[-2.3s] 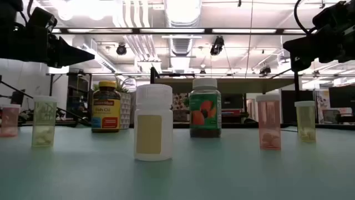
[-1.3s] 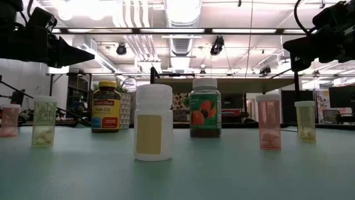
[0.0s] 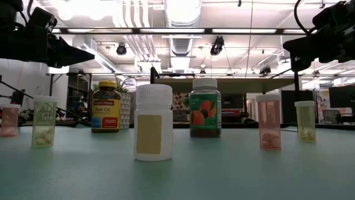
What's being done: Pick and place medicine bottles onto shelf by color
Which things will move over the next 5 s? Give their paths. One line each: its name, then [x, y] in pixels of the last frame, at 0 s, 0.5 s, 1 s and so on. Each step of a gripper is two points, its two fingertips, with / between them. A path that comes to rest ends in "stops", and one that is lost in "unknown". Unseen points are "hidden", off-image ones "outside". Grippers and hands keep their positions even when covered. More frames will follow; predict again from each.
robot's left gripper: [92, 60]/[92, 60] [92, 60]/[92, 60] [92, 60]/[92, 60] [92, 60]/[92, 60] [91, 33]/[91, 33] [89, 18]/[89, 18] [86, 1]/[86, 1] outside outside stops
robot's right gripper: [282, 59]/[282, 59] [282, 59]/[282, 59] [282, 59]/[282, 59] [281, 58]/[281, 59] [280, 49]/[280, 49] [271, 31]/[271, 31] [264, 17]/[263, 17] [244, 7]/[244, 7] outside [200, 18]/[200, 18] [196, 41]/[197, 45]

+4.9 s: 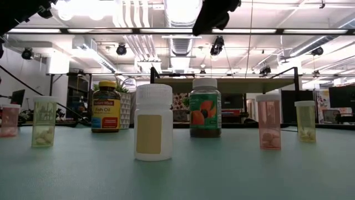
green-labelled gummy vitamin bottle: [205, 108] [205, 108] [205, 108] [206, 107] [198, 78] [183, 30] [184, 51] [185, 56] [186, 60] [186, 62] [183, 62]
robot's right gripper: [196, 34]/[196, 37] [208, 74]/[209, 76] [206, 86]/[208, 86] [202, 86]/[203, 87] [201, 52]/[200, 58] [187, 11]/[183, 15] [186, 35]/[184, 40] [184, 48]/[183, 54] [190, 34]/[189, 40] [201, 42]/[202, 43] [191, 55]/[191, 55]

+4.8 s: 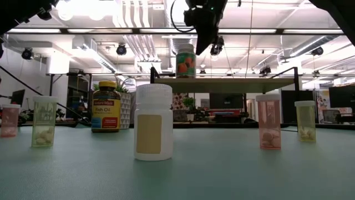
green-labelled gummy vitamin bottle: [186, 62] [178, 63] [171, 62] stops
robot's left gripper: outside outside outside outside outside outside outside [146, 11]/[146, 11] [148, 35]/[148, 35] [66, 71]/[66, 71] [34, 90]/[38, 90]
robot's right gripper: [197, 54]/[197, 54] [187, 54]/[187, 54] [177, 52]/[177, 52] [182, 49]/[182, 49] [194, 29]/[194, 29] [203, 24]/[203, 24] [225, 17]/[225, 17] [225, 21]/[225, 21] [225, 23]/[224, 23] [225, 25]/[225, 25] [226, 28]/[226, 28]

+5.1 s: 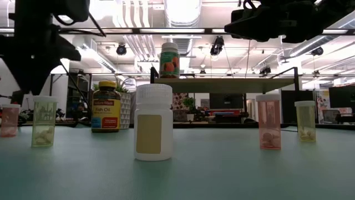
small pink pill vial: [10, 121] [10, 121] [10, 120] [25, 110] [76, 88] [81, 117] [77, 119] stops
robot's left gripper: [28, 92]/[35, 92] outside/[13, 108] [1, 112]/[12, 115] [11, 108]/[16, 109] [78, 78]/[81, 76] [77, 112]/[80, 112] [75, 107]/[81, 106] [89, 82]/[94, 79] [74, 97]/[77, 96] [73, 99]/[73, 99] [77, 97]/[77, 97]

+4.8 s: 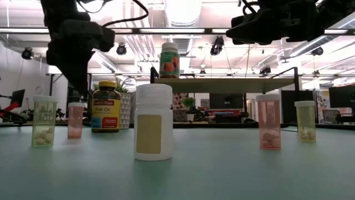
small pink pill vial: [75, 121] [75, 121] [75, 121] [75, 121] [75, 121] [75, 121] [75, 121] [75, 121] [78, 118] [105, 71] [155, 33]
robot's left gripper: [83, 90]/[83, 89] [77, 98]/[77, 98] [110, 59]/[110, 59] [106, 31]/[106, 31] [91, 29]/[91, 29] [85, 15]/[85, 15] [83, 12]/[83, 12] stops
robot's right gripper: [228, 33]/[228, 33] [228, 33]/[228, 33] [222, 15]/[222, 15] [178, 31]/[176, 34] [134, 44]/[135, 50] [95, 67]/[100, 73] [79, 97]/[86, 100] [77, 110]/[84, 111] [77, 109]/[81, 109] [103, 59]/[106, 63] [165, 8]/[168, 11]

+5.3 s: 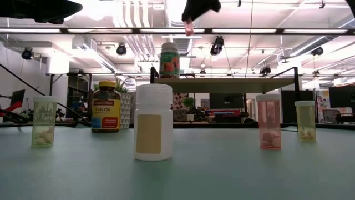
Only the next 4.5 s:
small pink pill vial: [188, 26] [207, 64] [212, 76] stops
robot's left gripper: [82, 10]/[82, 10] [82, 10]/[82, 10] [82, 10]/[82, 10] [82, 10]/[82, 10] [82, 10]/[82, 10] [82, 10]/[82, 10] [83, 5]/[83, 5] [85, 5]/[85, 5] [90, 8]/[90, 8] outside
robot's right gripper: [186, 23]/[189, 25] [204, 60]/[207, 62] [210, 72]/[214, 73] [209, 73]/[213, 74] [209, 66]/[217, 68] [200, 32]/[205, 38] [183, 31]/[184, 39] [161, 58]/[166, 67] [165, 74]/[170, 78] [143, 88]/[153, 88]

